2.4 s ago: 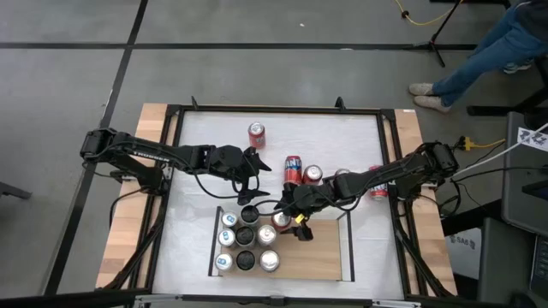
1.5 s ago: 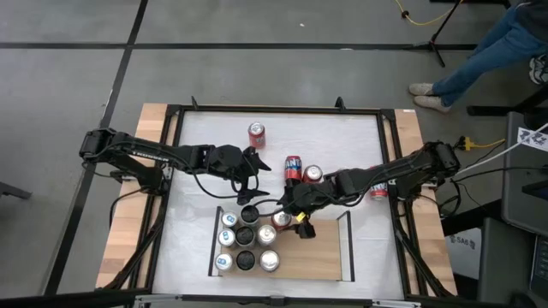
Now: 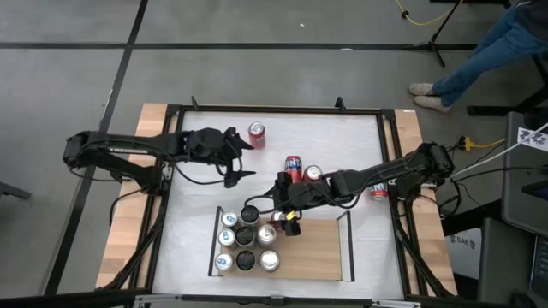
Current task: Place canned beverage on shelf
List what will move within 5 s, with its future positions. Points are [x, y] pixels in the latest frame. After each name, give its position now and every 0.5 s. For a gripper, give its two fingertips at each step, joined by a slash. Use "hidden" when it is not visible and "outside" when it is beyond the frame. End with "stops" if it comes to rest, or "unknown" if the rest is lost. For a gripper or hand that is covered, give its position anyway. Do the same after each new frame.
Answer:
robot's right gripper: [266, 221]/[264, 196] [266, 219]/[267, 193] [264, 220]/[266, 194] [266, 222]/[266, 197] [266, 227]/[266, 201] [267, 228]/[266, 202] [273, 221]/[273, 194] [310, 210]/[312, 185] [304, 219]/[306, 196] [289, 216]/[293, 193] [283, 219]/[285, 196]

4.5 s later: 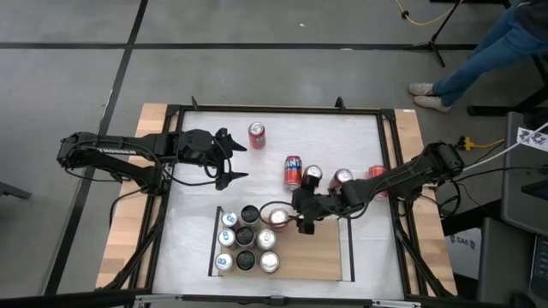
red soda can: [312, 177] [312, 177] [312, 177] [312, 177] [312, 177] [312, 177] [312, 177] [311, 177] [311, 177] [310, 176] [306, 192]
robot's right gripper: [289, 216]/[293, 193] [283, 219]/[285, 196] [281, 218]/[283, 195] [295, 212]/[295, 188] [311, 185]/[314, 162] [313, 184]/[314, 163] [311, 185]/[312, 164] [311, 187]/[312, 166] [310, 185]/[310, 168] [311, 182]/[311, 167] [304, 195]/[304, 177]

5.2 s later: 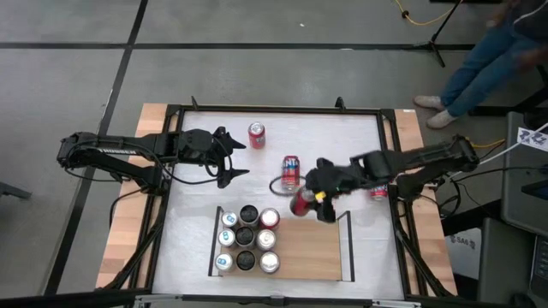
red soda can: [303, 202] [298, 242] [293, 260] stops
robot's left gripper: [246, 148]/[249, 170] [246, 148]/[249, 170] [247, 148]/[249, 171] [247, 148]/[249, 171] [246, 149]/[249, 171] [246, 149]/[249, 171] [246, 149]/[249, 171] [252, 154]/[254, 178] [250, 184]/[246, 209] [247, 190]/[243, 212] [247, 190]/[243, 212]
robot's right gripper: [304, 205]/[305, 187] [301, 246]/[301, 227] [295, 266]/[295, 246] [296, 268]/[295, 248] [295, 271]/[292, 250] [295, 272]/[293, 249] [297, 275]/[294, 251] [307, 257]/[304, 233] [307, 247]/[306, 223] [303, 255]/[301, 232] [305, 267]/[301, 244]

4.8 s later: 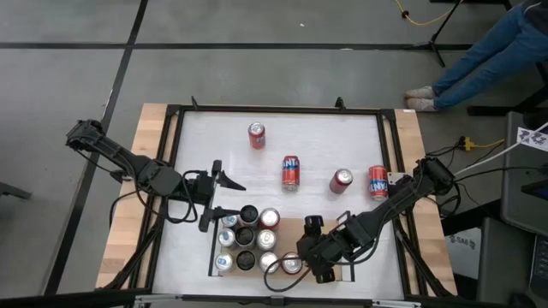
robot's right gripper: [305, 263]/[301, 240] [307, 269]/[302, 246] [305, 275]/[296, 251] [299, 275]/[287, 251] [297, 275]/[285, 252] [297, 276]/[285, 253] [296, 275]/[284, 253] [293, 272]/[284, 251] stops

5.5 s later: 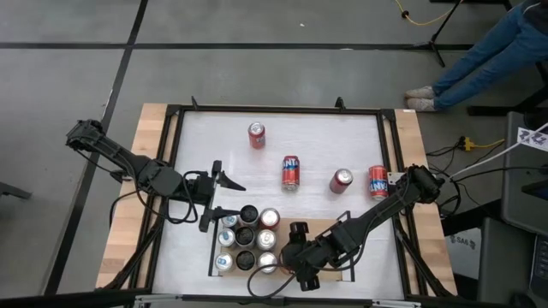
robot's right gripper: [290, 271]/[286, 249] [290, 271]/[287, 249] [291, 273]/[287, 246] [293, 278]/[287, 251] [296, 276]/[283, 252] [297, 273]/[282, 251] [299, 272]/[280, 254] [300, 273]/[281, 255] [301, 274]/[281, 255] [299, 272]/[280, 254] [297, 269]/[282, 255]

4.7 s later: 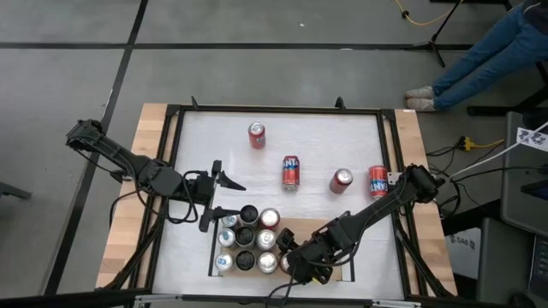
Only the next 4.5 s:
robot's left gripper: [247, 190]/[243, 212] [247, 190]/[243, 212] [247, 190]/[243, 212] [247, 190]/[243, 212] [247, 190]/[243, 212] [247, 190]/[243, 212] [247, 190]/[243, 212] [247, 189]/[243, 211] [234, 149]/[234, 169] [221, 143]/[225, 159]
robot's right gripper: [299, 271]/[281, 254] [296, 269]/[283, 253] [293, 269]/[285, 249] [293, 270]/[285, 250] [293, 270]/[285, 250] [293, 270]/[285, 250] [294, 273]/[284, 247] [301, 265]/[291, 238] [320, 212]/[318, 185] [340, 181]/[345, 157]

